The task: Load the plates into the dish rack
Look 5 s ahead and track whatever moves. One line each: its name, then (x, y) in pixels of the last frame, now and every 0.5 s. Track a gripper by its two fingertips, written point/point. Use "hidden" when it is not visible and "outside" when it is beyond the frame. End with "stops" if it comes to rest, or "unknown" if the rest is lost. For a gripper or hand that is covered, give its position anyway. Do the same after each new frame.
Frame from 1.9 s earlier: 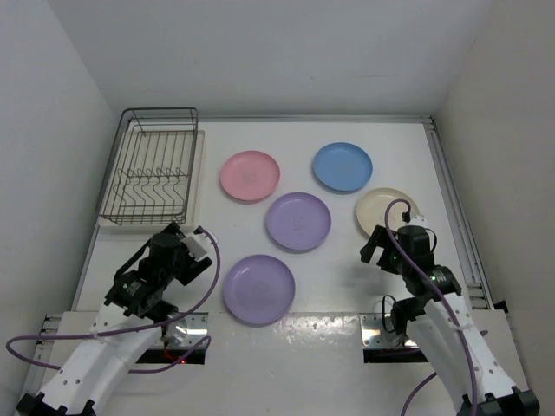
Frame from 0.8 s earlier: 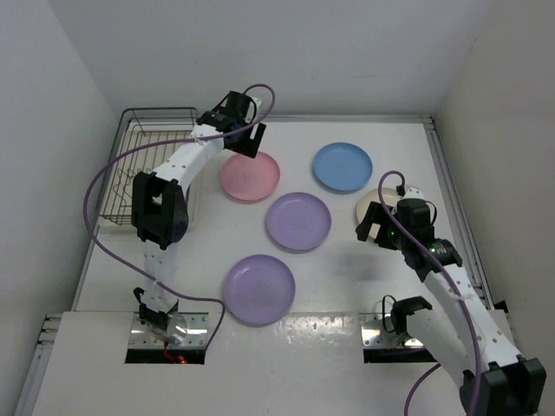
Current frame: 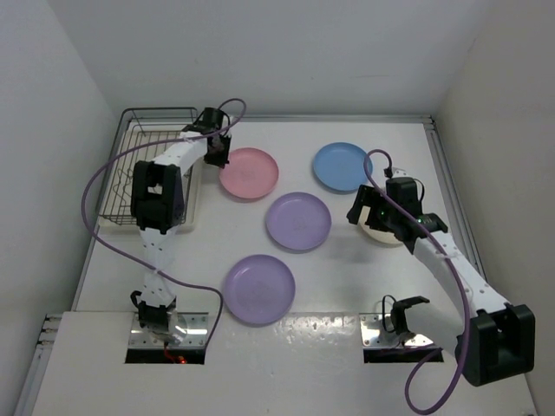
pink plate: (249, 173) (201, 100) (136, 111) (97, 147) (100, 154) (108, 163) (116, 172) stops
blue plate: (343, 167) (343, 167) (343, 167) (343, 167) (343, 167) (343, 167) (343, 167) (343, 167) (342, 167) (325, 169) (255, 172)
robot's left gripper: (224, 167)/(224, 167) (210, 110)/(210, 110) (57, 99)/(57, 99) (64, 131)/(64, 131) (70, 138)/(70, 138) (83, 154)/(83, 154) (101, 160)/(101, 160) (97, 164)/(120, 173) (89, 109)/(124, 119) (179, 150)/(204, 166) (222, 157)/(241, 175)
robot's right gripper: (349, 215)/(378, 221) (352, 211)/(382, 217) (352, 213)/(382, 219) (351, 214)/(381, 218) (355, 215)/(386, 220) (356, 215)/(388, 220) (354, 211)/(385, 217) (347, 191)/(377, 197) (360, 163)/(383, 175) (360, 173)/(361, 174) (290, 162)/(291, 162)

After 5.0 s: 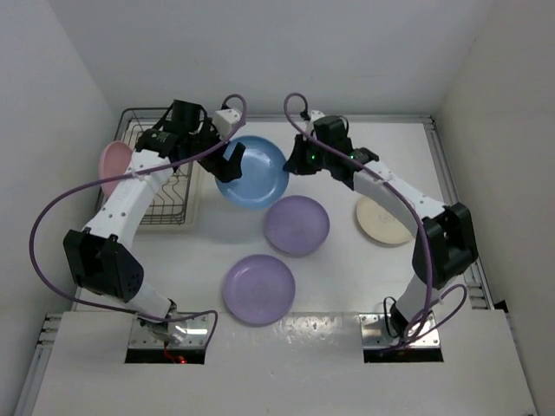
blue plate: (252, 172) (257, 217) (247, 217) (161, 135) (126, 155) (125, 164) (126, 170) (129, 175) stops
robot's left gripper: (223, 158)/(242, 176) (219, 188)/(234, 200) (226, 201)/(226, 201) (130, 126)/(130, 126) (101, 152)/(101, 152) (96, 148)/(96, 148) (107, 165)/(107, 165) (104, 163)/(134, 171) (206, 140)/(228, 160) (235, 248)/(242, 268) (237, 272)/(237, 272)
robot's right gripper: (287, 166)/(288, 166) (289, 209)/(290, 209) (282, 212)/(289, 211) (276, 210)/(302, 206) (279, 208)/(306, 203) (282, 210)/(310, 204) (284, 210)/(312, 204) (309, 200)/(339, 201) (343, 206)/(373, 215) (345, 213)/(375, 222) (346, 213)/(376, 223)

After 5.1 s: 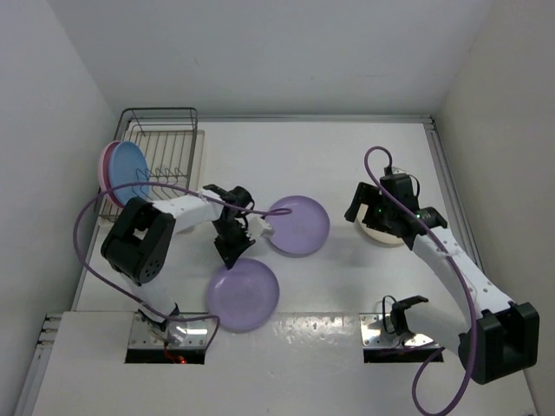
purple plate: (243, 294) (191, 223) (139, 151) (130, 161) (130, 169) (132, 168) (140, 175) stops
robot's left gripper: (231, 267)/(231, 267) (178, 134)/(178, 134) (105, 138)/(105, 138) (105, 171)/(105, 171) (109, 181)/(109, 181) (116, 189)/(116, 189) (125, 191)/(125, 191) (126, 184)/(126, 184) (107, 173)/(138, 166) (217, 127)/(249, 145) (240, 203)/(260, 216)
robot's right gripper: (347, 214)/(377, 223) (345, 211)/(375, 220) (343, 202)/(373, 211) (343, 197)/(372, 207) (341, 196)/(371, 205) (341, 196)/(370, 206) (345, 207)/(374, 217) (346, 207)/(375, 217) (344, 207)/(373, 216) (340, 204)/(369, 212) (349, 220)/(379, 228)

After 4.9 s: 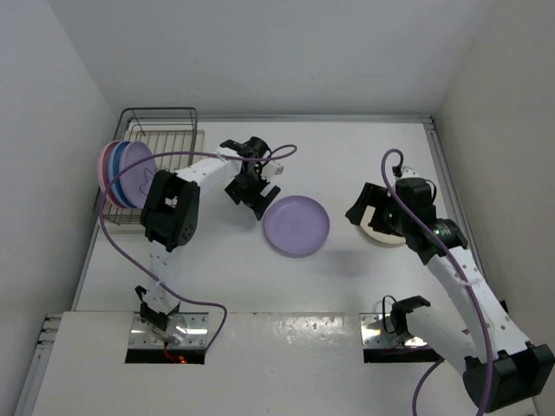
purple plate: (297, 225) (297, 225) (286, 230) (246, 155) (158, 145) (139, 158) (142, 162) (145, 161) (143, 157) (137, 158) (148, 170)
robot's left gripper: (241, 204)/(261, 219) (247, 201)/(267, 213) (263, 217)/(265, 219) (230, 148)/(230, 148) (122, 134)/(122, 134) (119, 167)/(119, 167) (119, 173)/(119, 173) (128, 166)/(128, 166) (116, 153)/(116, 153) (121, 165)/(121, 165) (138, 171)/(138, 171)
robot's right gripper: (348, 213)/(377, 221) (350, 224)/(379, 232) (349, 224)/(379, 232) (349, 225)/(378, 233) (343, 214)/(372, 221) (340, 202)/(369, 210) (340, 205)/(369, 213) (340, 202)/(370, 210) (345, 210)/(374, 217) (347, 210)/(377, 218) (353, 210)/(382, 218)

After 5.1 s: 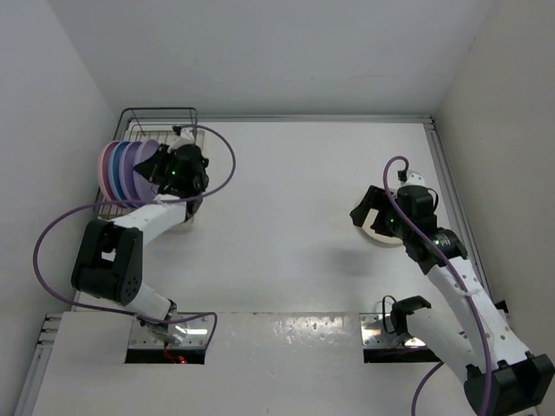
cream plate: (388, 216) (388, 216) (380, 209) (326, 176) (259, 199) (255, 204) (229, 170) (203, 168) (177, 165) (150, 163) (156, 173)
robot's left gripper: (136, 167)/(137, 167) (122, 159)/(152, 162) (108, 136)/(146, 139) (196, 153)/(224, 172) (222, 171)/(242, 187) (232, 188)/(232, 188) (201, 156)/(201, 156) (133, 153)/(133, 153) (121, 151)/(121, 151) (127, 160)/(127, 160) (143, 174)/(146, 175)
robot's right gripper: (353, 212)/(382, 220) (385, 217)/(409, 238) (404, 227)/(409, 232) (346, 176)/(347, 177) (292, 193)/(294, 193) (288, 196)/(289, 196) (272, 198)/(297, 189) (279, 203)/(305, 196) (284, 205)/(311, 200) (286, 206)/(313, 201) (288, 207)/(315, 202)

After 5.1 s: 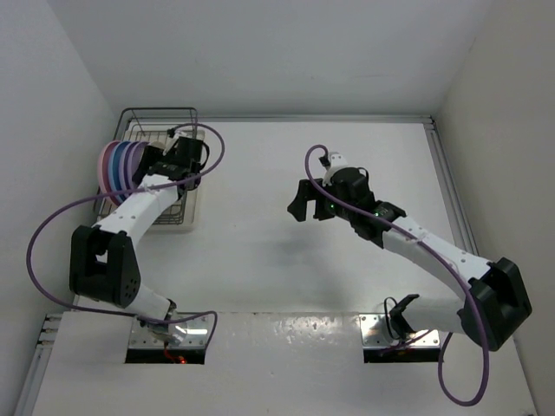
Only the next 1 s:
robot's left gripper: (133, 178)/(157, 184) (125, 158)/(160, 169) (168, 234)/(192, 254)
robot's right gripper: (289, 207)/(316, 202) (319, 211)/(348, 209) (341, 244)/(372, 246)

